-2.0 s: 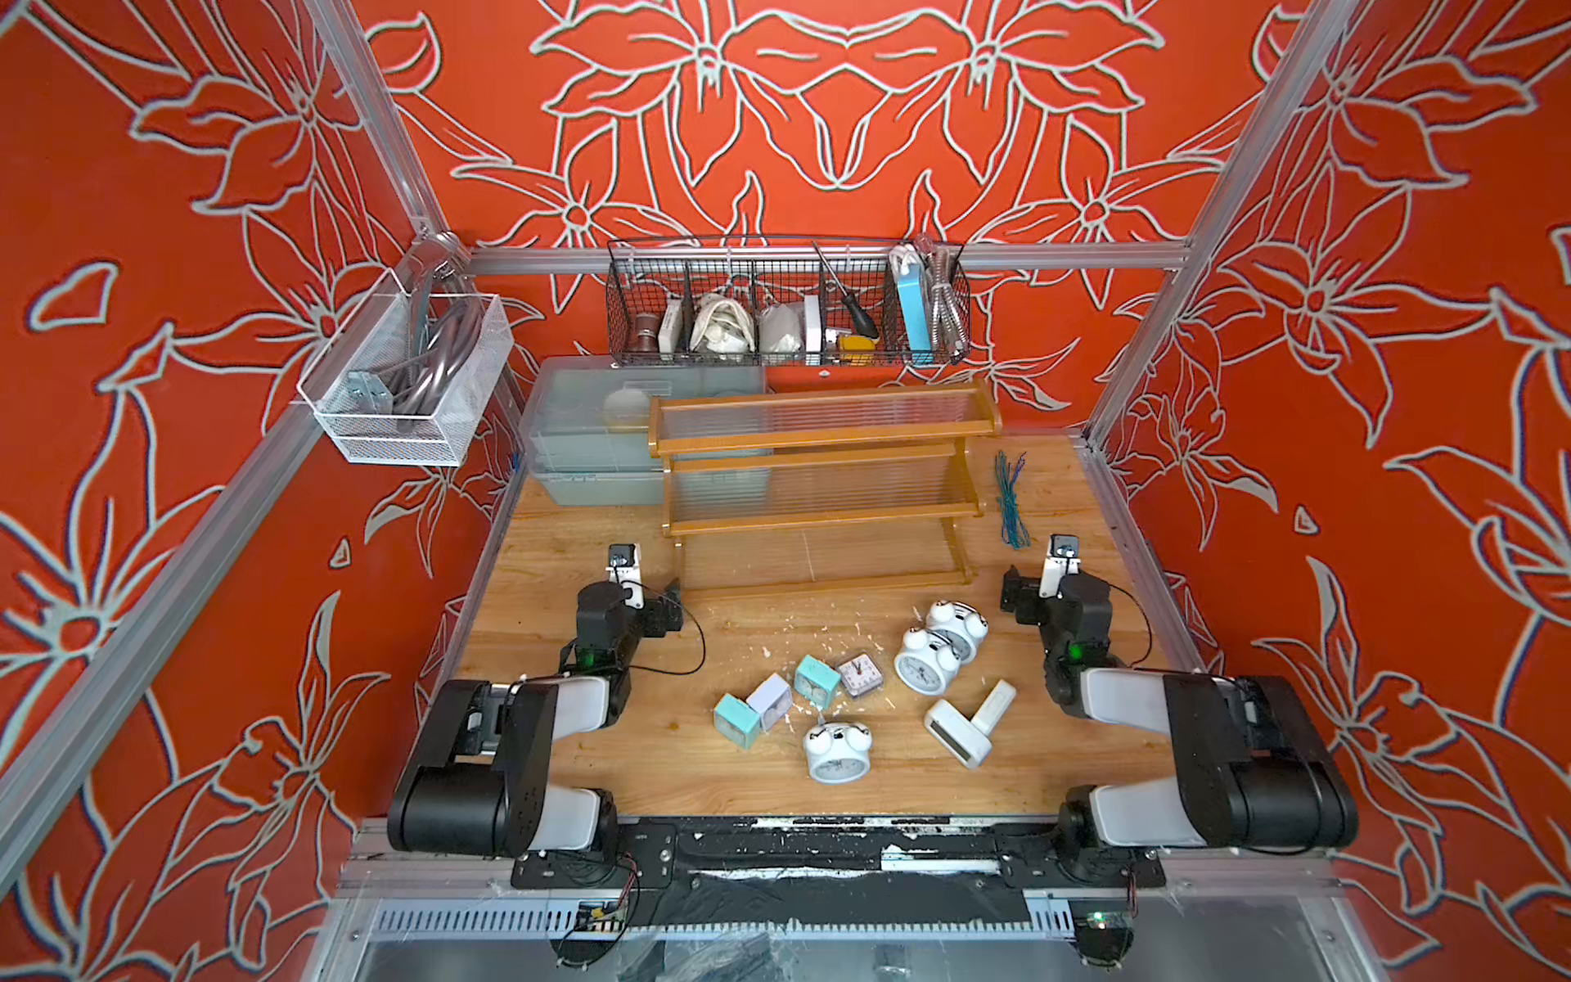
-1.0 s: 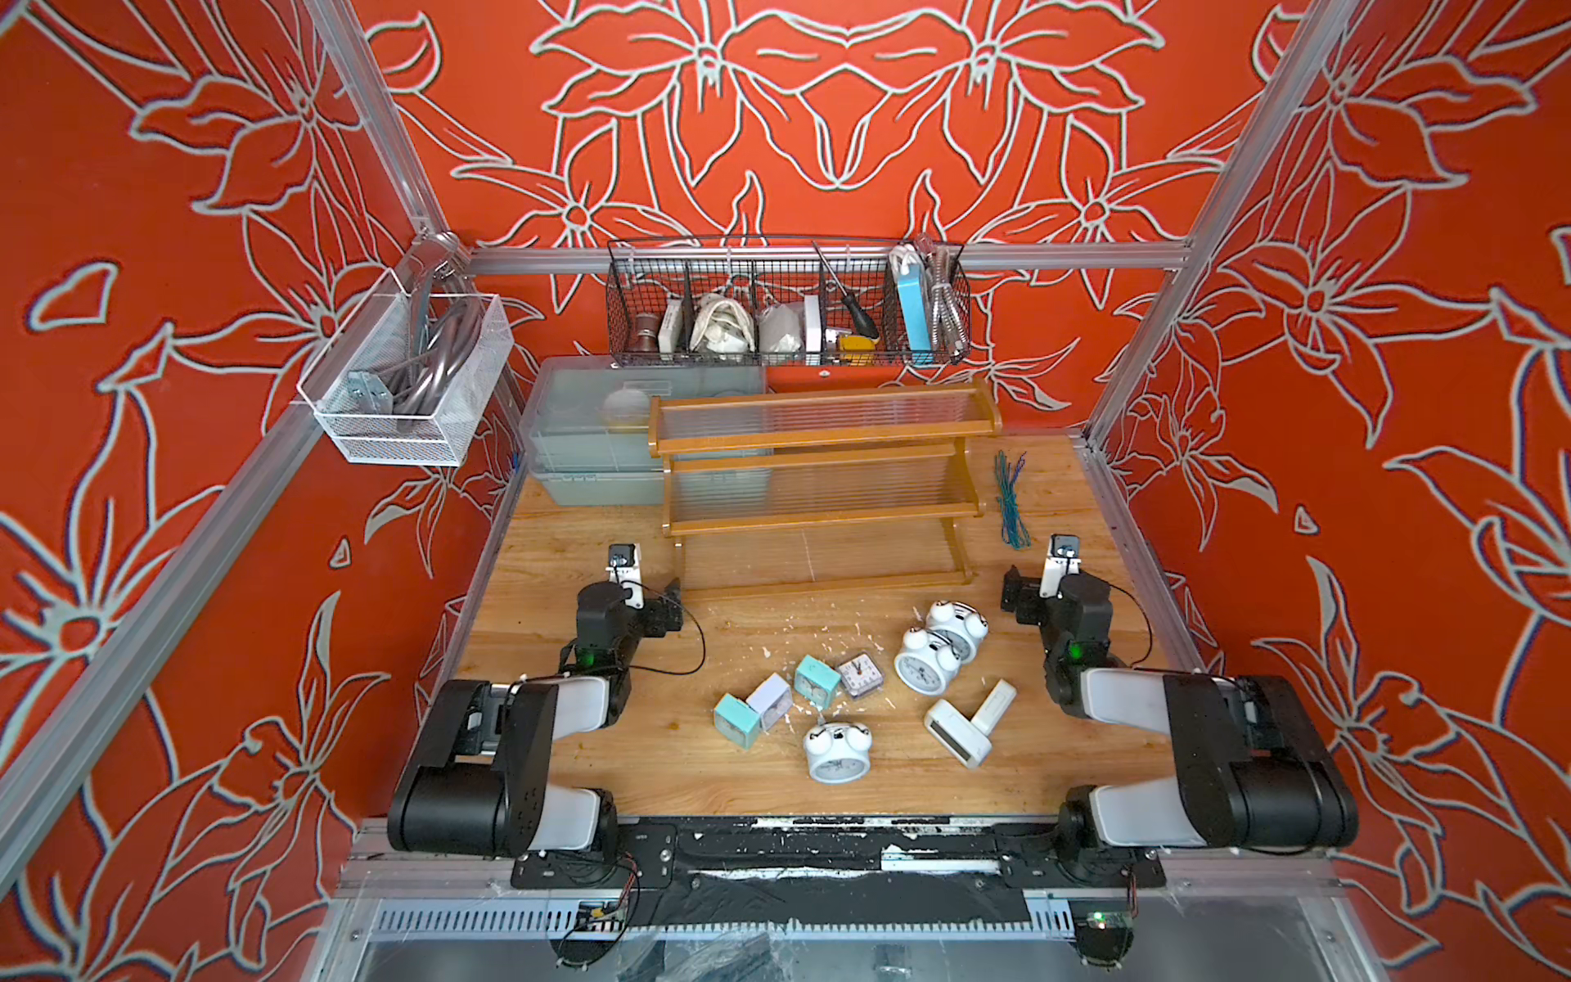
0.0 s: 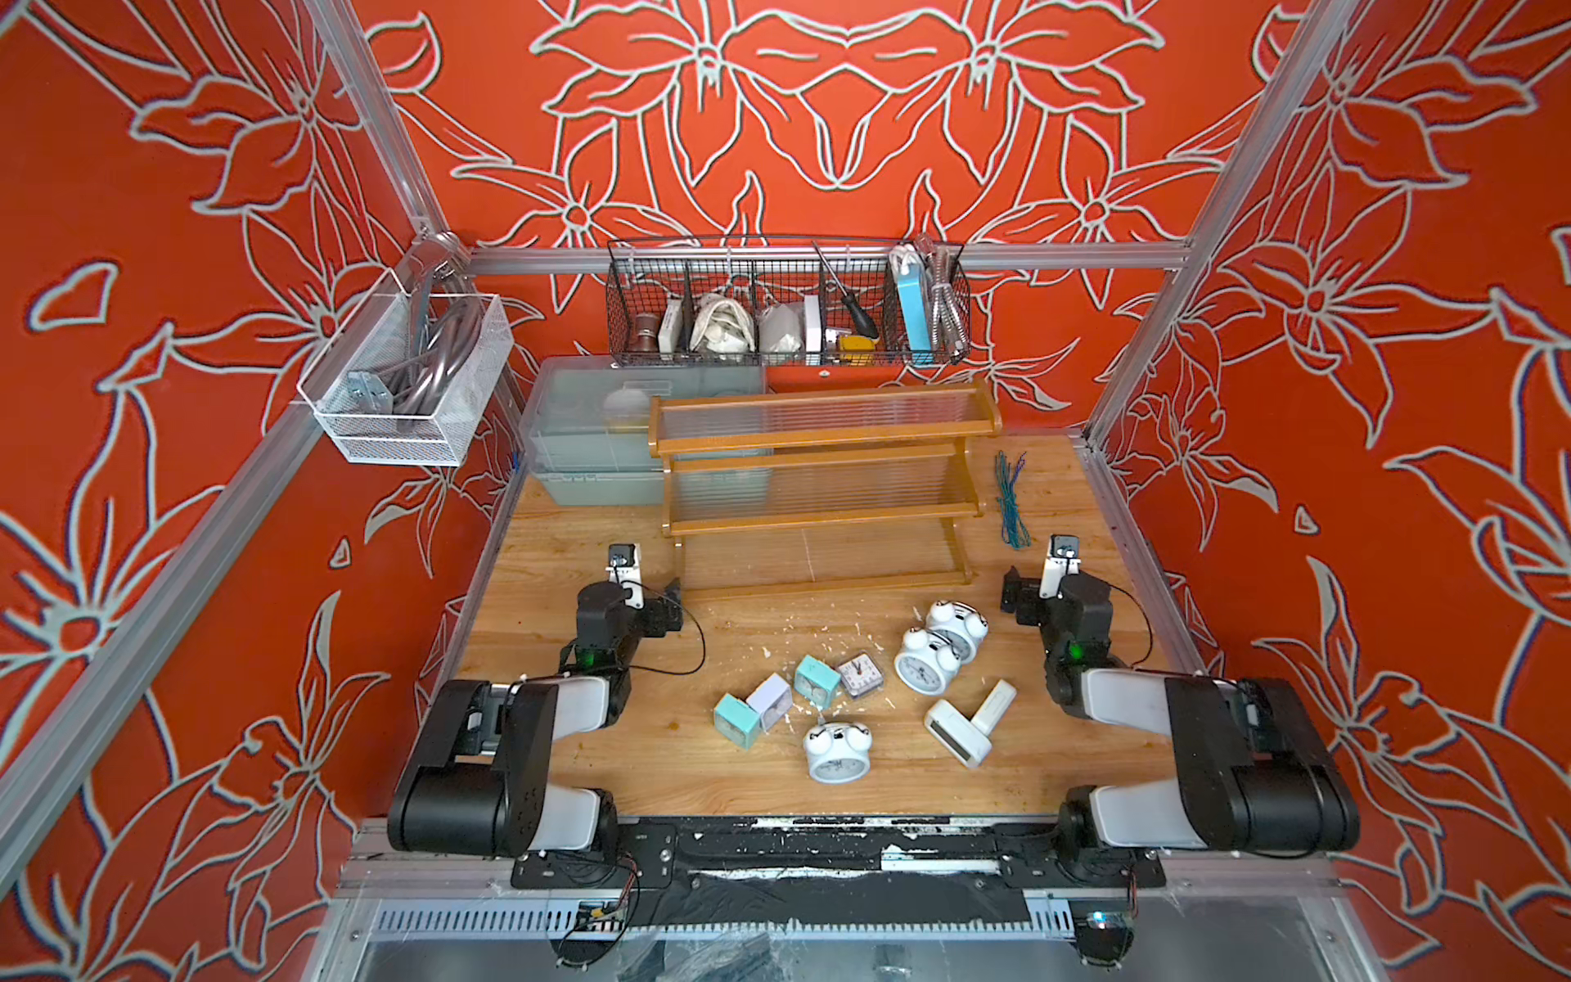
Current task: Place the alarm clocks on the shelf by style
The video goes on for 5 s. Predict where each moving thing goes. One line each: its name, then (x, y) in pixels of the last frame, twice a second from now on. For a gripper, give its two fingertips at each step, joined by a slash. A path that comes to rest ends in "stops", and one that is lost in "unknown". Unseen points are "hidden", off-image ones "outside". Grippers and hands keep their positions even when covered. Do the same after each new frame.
robot's left gripper: (618, 580)/(676, 582) (630, 558)/(687, 568) (672, 585)/(712, 618) (699, 643)/(718, 689) (710, 665)/(723, 717) (722, 678)/(728, 735) (728, 682)/(729, 741) (723, 697)/(721, 755) (725, 698)/(722, 752) (724, 704)/(722, 747) (724, 710)/(723, 735)
robot's right gripper: (1014, 569)/(1077, 573) (1019, 547)/(1086, 551) (979, 577)/(1039, 570) (943, 594)/(993, 575) (935, 601)/(984, 582) (939, 601)/(991, 583) stops

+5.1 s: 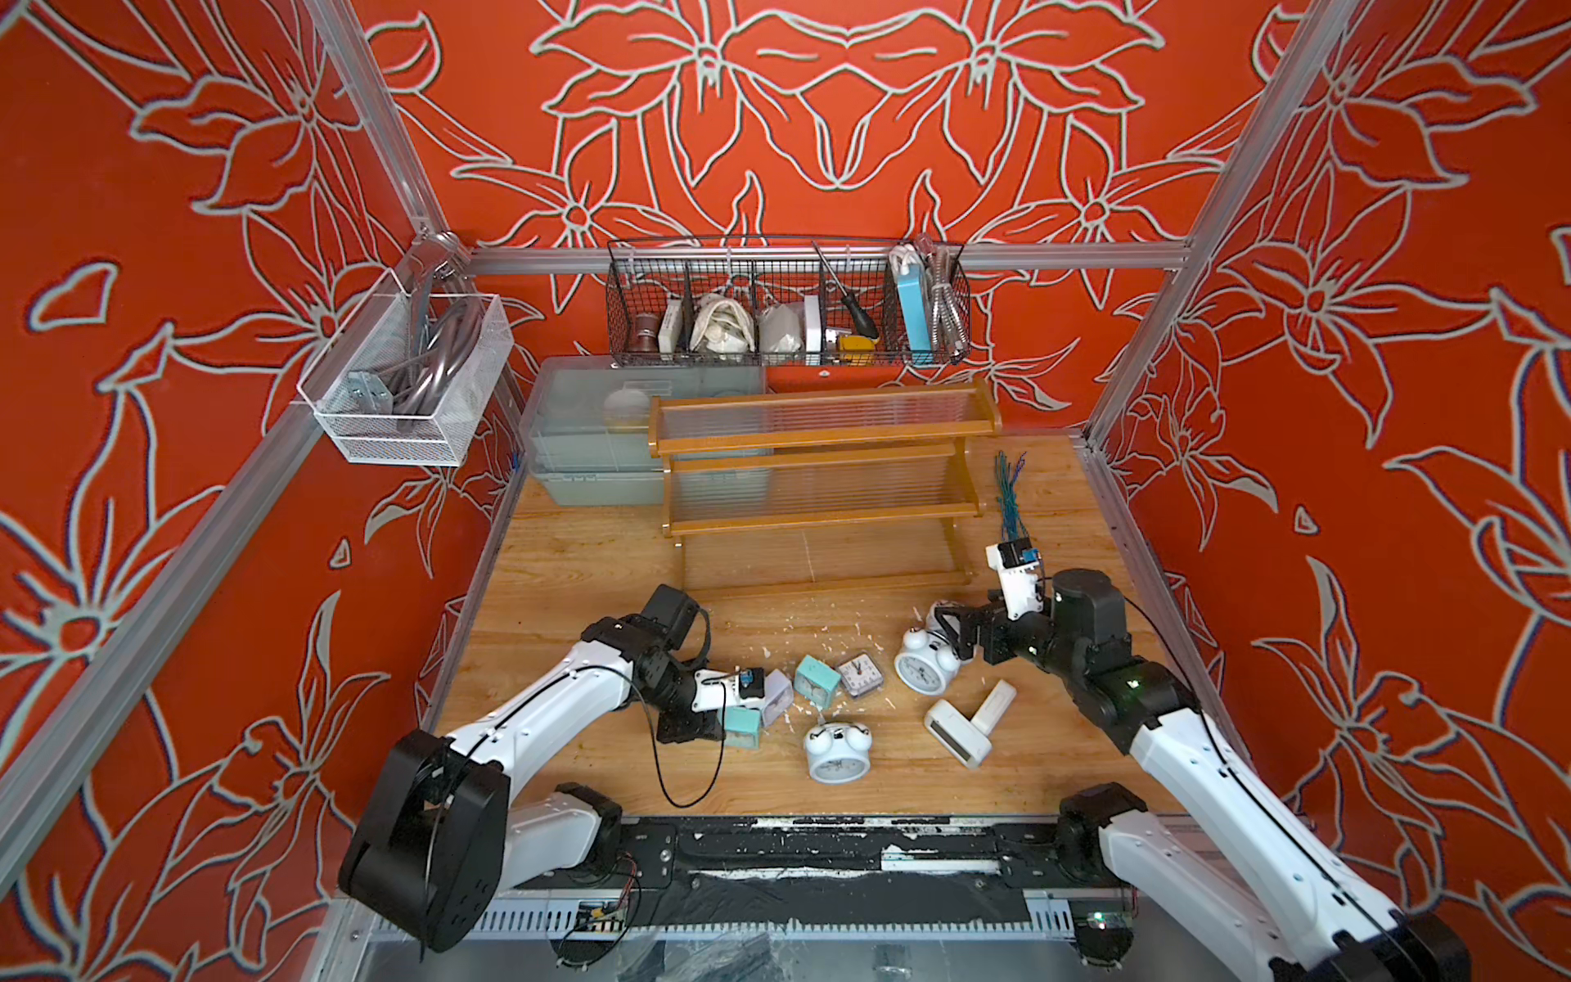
teal square alarm clock: (739, 722) (744, 707) (753, 694) (759, 688) (759, 666) (746, 648) (729, 638) stops
robot's left gripper: (723, 713)/(721, 736) (725, 703)/(723, 726) (740, 679)/(740, 702) (742, 680)/(743, 702) (743, 662)/(747, 683) (728, 642)/(739, 659) (710, 637)/(723, 653) (712, 637)/(731, 659) (683, 601)/(708, 622) (658, 592)/(687, 604) (655, 594)/(685, 604)
robot's right gripper: (936, 611)/(987, 595) (902, 622)/(943, 595) (856, 654)/(879, 604) (813, 710)/(822, 642) (783, 679)/(801, 623) (783, 644)/(817, 600) (786, 639)/(824, 599) (781, 638)/(823, 600) (763, 642)/(805, 602) (733, 670)/(767, 623) (717, 663)/(749, 621)

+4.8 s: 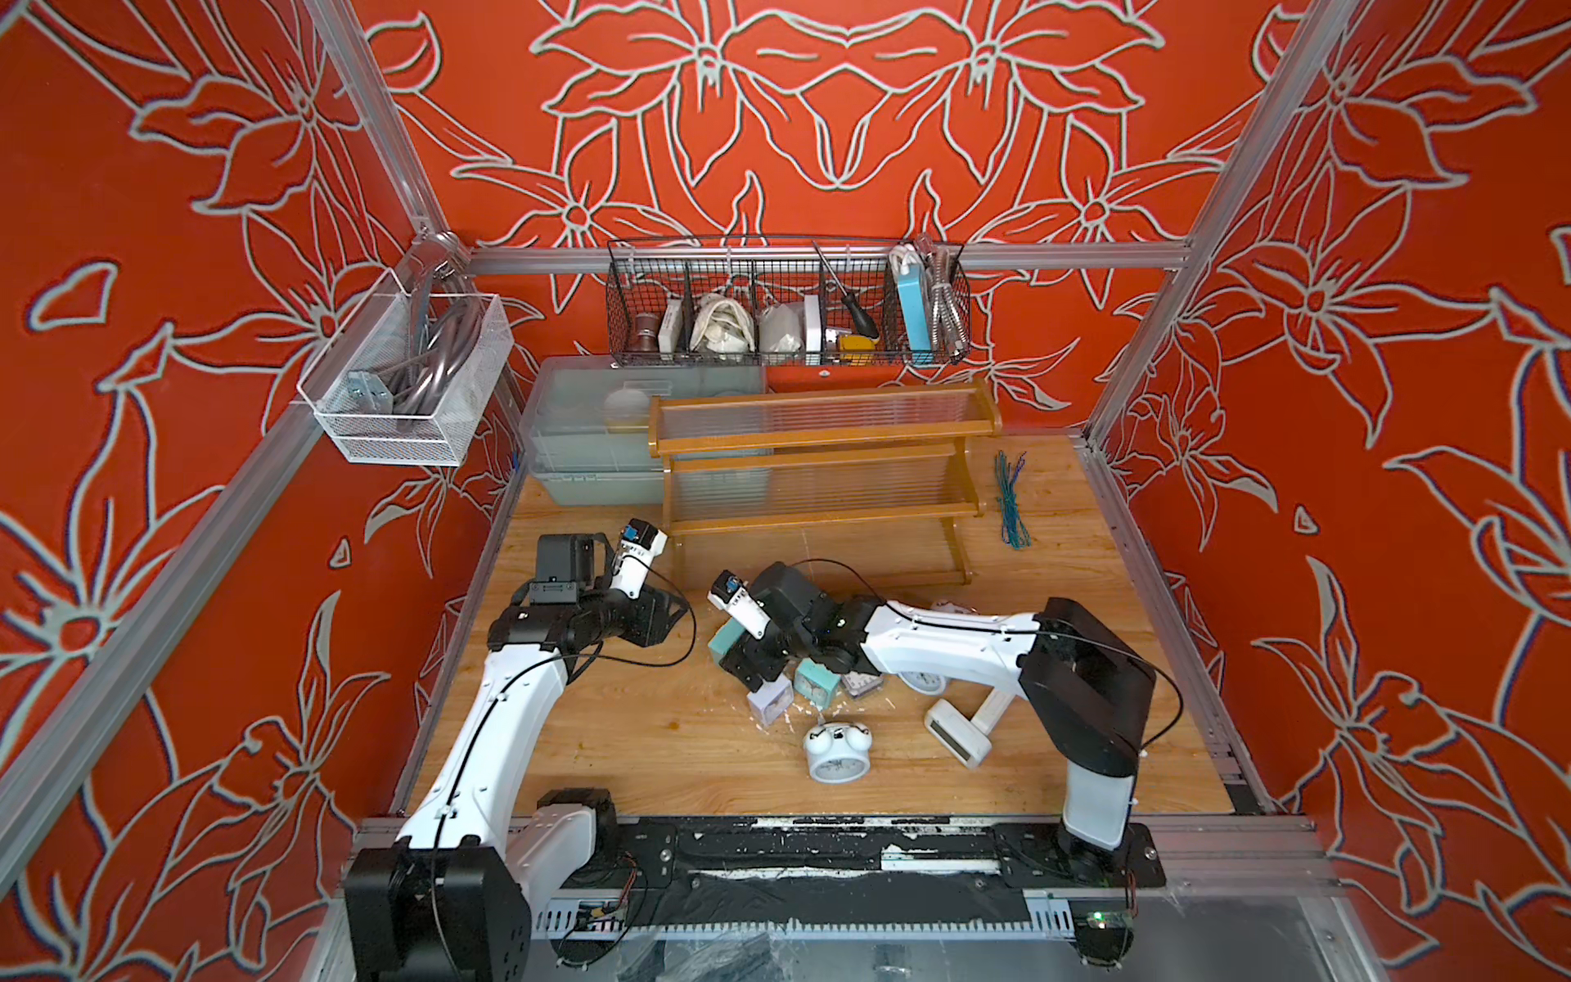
teal square alarm clock: (729, 641) (729, 641) (729, 643) (736, 620) (745, 582) (746, 567) stops
robot's right gripper: (721, 665)/(754, 619) (714, 663)/(745, 623) (716, 656)/(740, 627) (724, 619)/(755, 597) (730, 561)/(768, 549) (742, 563)/(778, 555) (736, 560)/(772, 553) (733, 557)/(772, 551) (728, 561)/(779, 552) (746, 598)/(791, 576) (743, 665)/(781, 631)

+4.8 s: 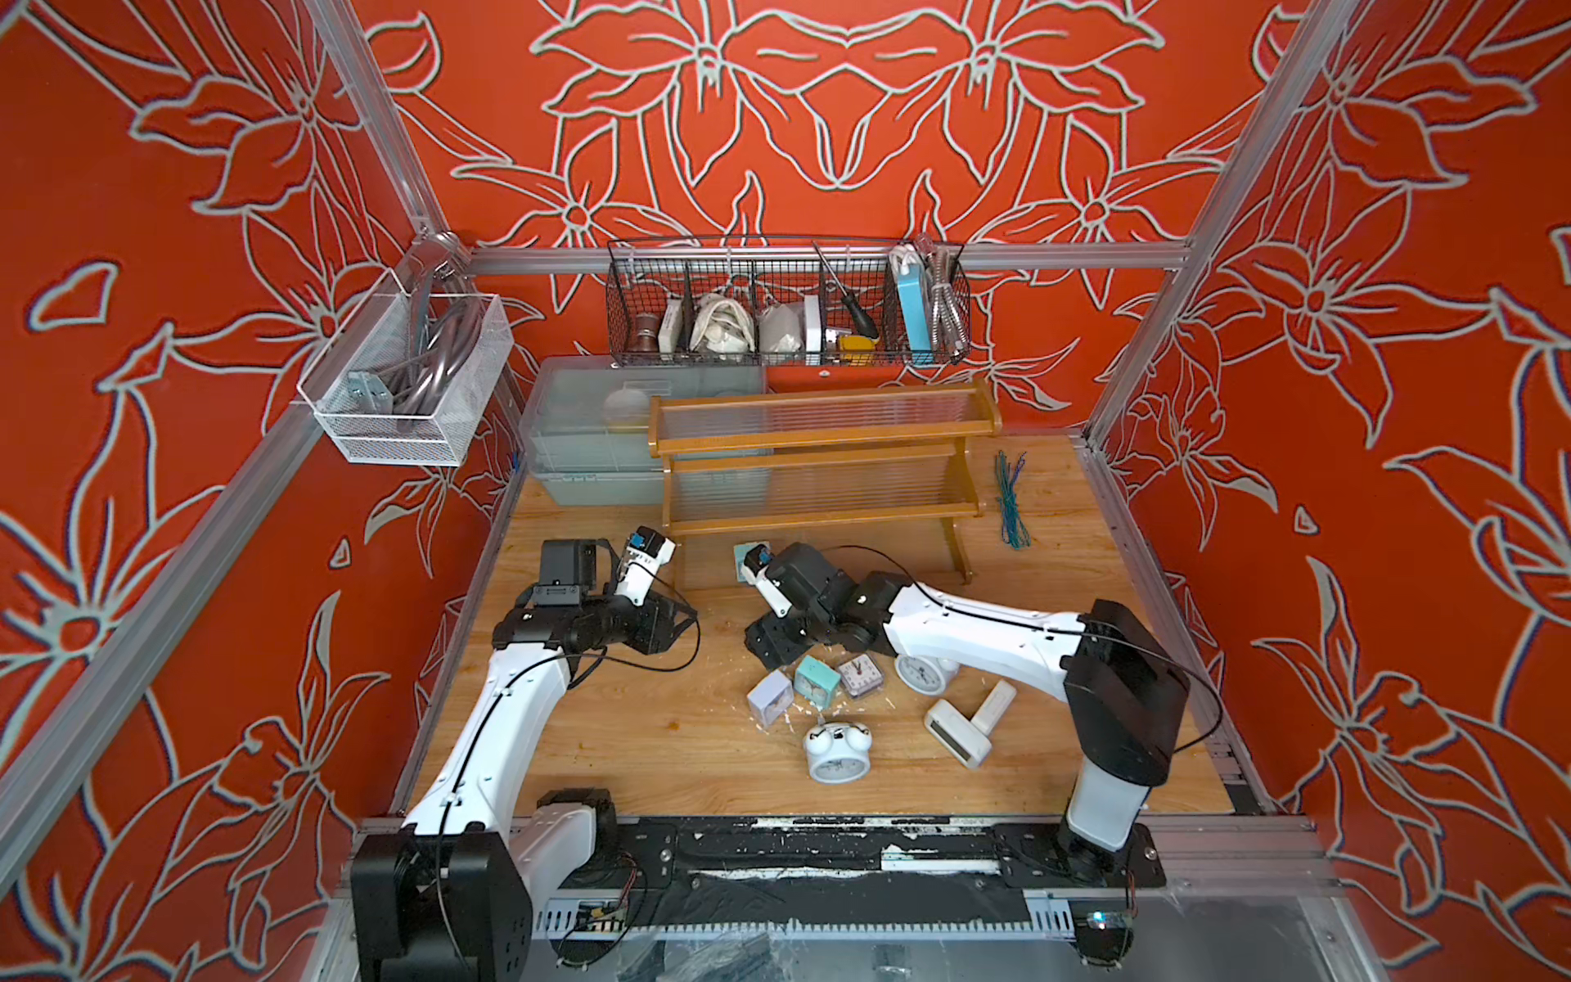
lavender square alarm clock: (771, 697) hidden (771, 697) (771, 697) (771, 701) (776, 663) (791, 606) (795, 574) (793, 562) stops
robot's right gripper: (747, 645)/(785, 616) (746, 689)/(786, 650) (747, 713)/(784, 674) (749, 716)/(786, 678) (754, 711)/(784, 681) (755, 676)/(787, 649) (782, 603)/(818, 587) (787, 569)/(824, 560) (784, 559)/(820, 551) stops

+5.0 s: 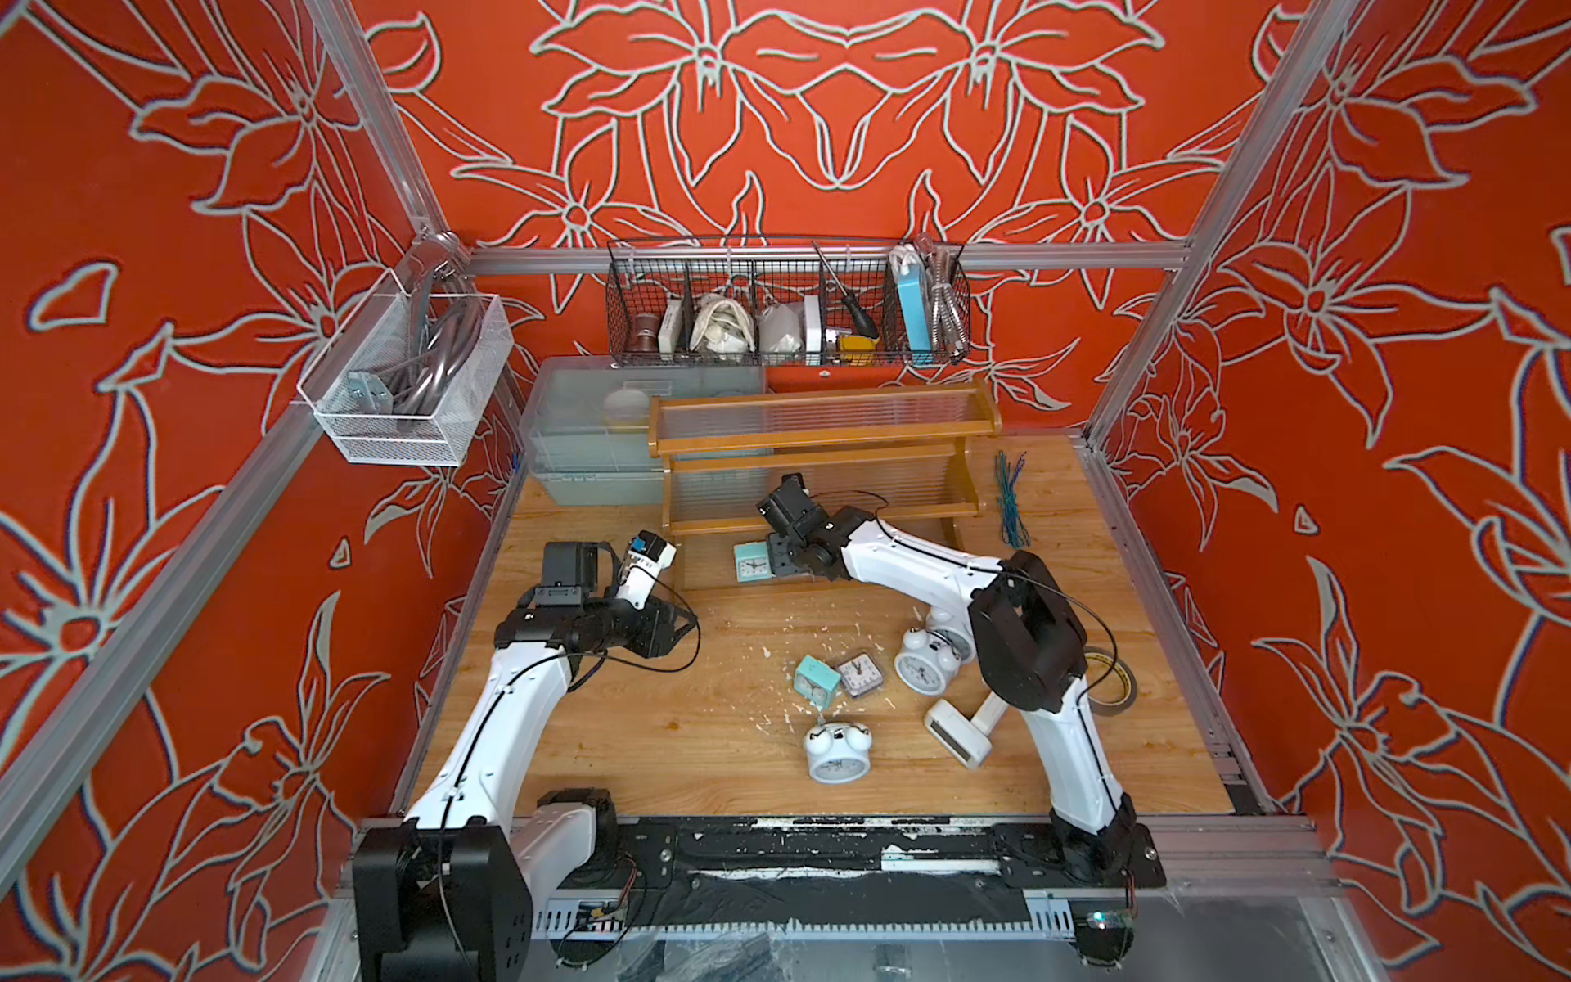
teal square alarm clock: (815, 680) (815, 680) (815, 680) (815, 680) (815, 680) (815, 680) (818, 680) (818, 675) (797, 656) (783, 658) (783, 658)
robot's left gripper: (667, 608)/(694, 620) (667, 608)/(694, 620) (667, 608)/(694, 620) (688, 614)/(712, 631) (767, 639)/(778, 674) (798, 649)/(804, 686) (811, 656)/(815, 691) (813, 667)/(814, 687) (781, 642)/(787, 661) (771, 644)/(781, 664) (757, 620)/(773, 647)
robot's right gripper: (779, 551)/(814, 545) (775, 552)/(817, 544) (782, 556)/(827, 547) (801, 595)/(846, 583) (835, 607)/(879, 593) (869, 617)/(913, 603) (874, 621)/(918, 607) (877, 625)/(919, 612) (865, 632)/(905, 619) (845, 646)/(883, 632) (811, 657)/(852, 638)

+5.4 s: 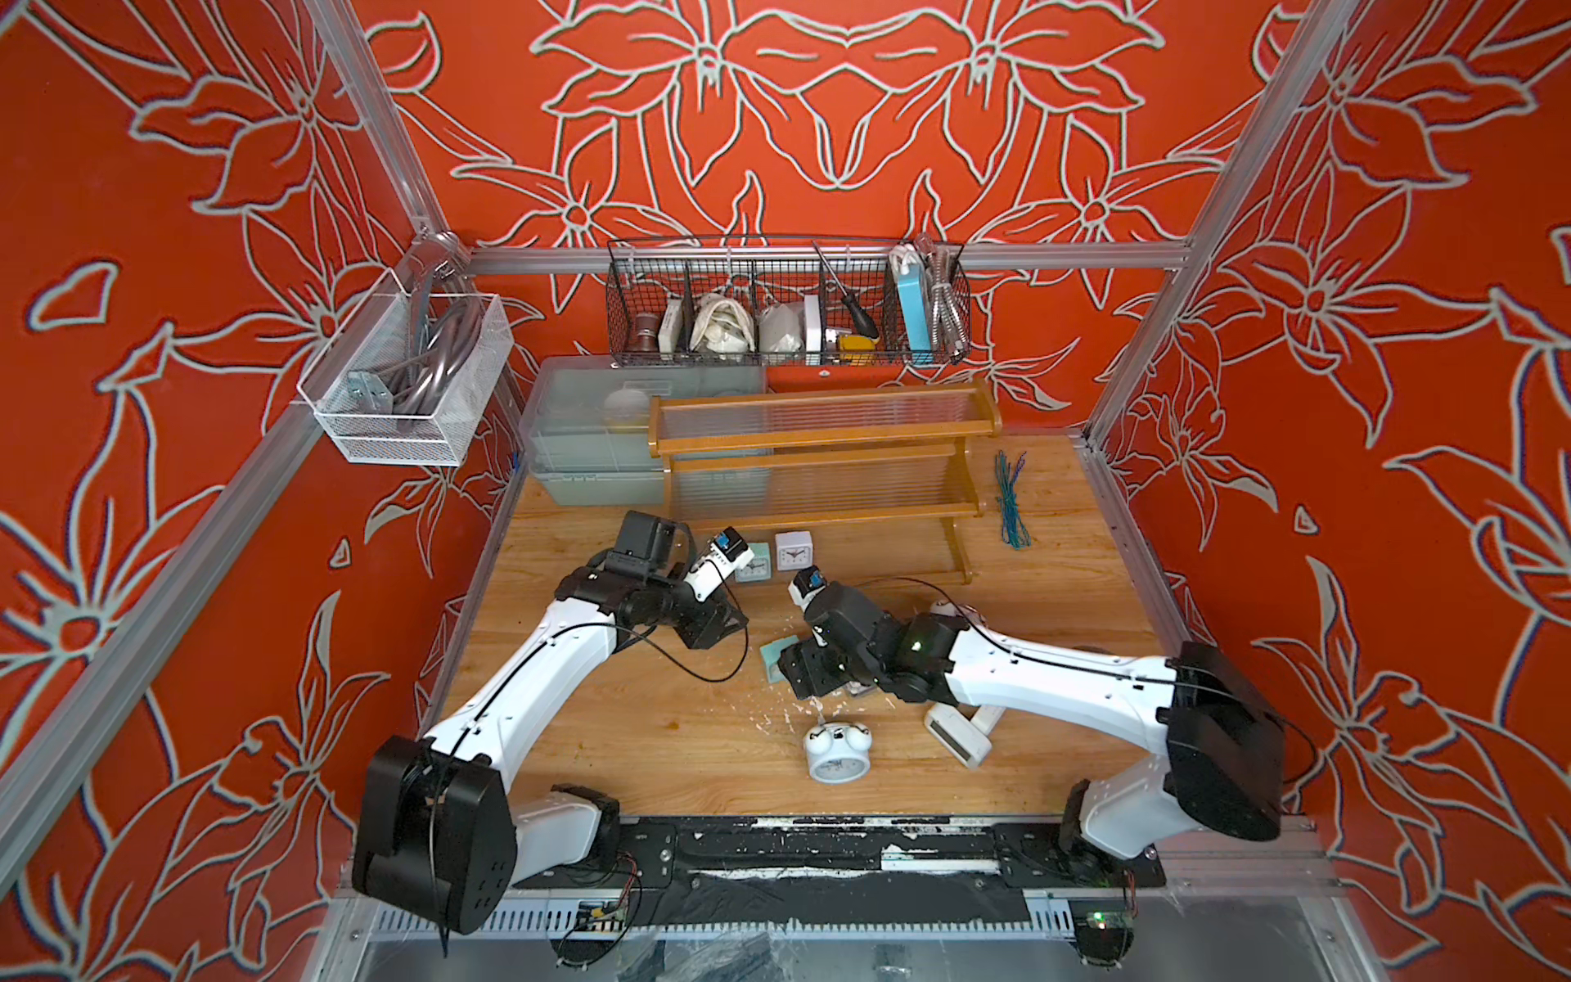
teal square alarm clock: (783, 658) (783, 658) (783, 658) (781, 663) (794, 638) (826, 592) (841, 569) (839, 560) stops
robot's right gripper: (780, 664)/(826, 641) (767, 669)/(814, 645) (762, 667)/(803, 647) (763, 666)/(798, 647) (772, 635)/(808, 618) (817, 581)/(855, 572) (834, 561)/(871, 554) (827, 554)/(862, 547) (822, 548)/(857, 542) (817, 545)/(858, 538) (826, 549)/(870, 542)

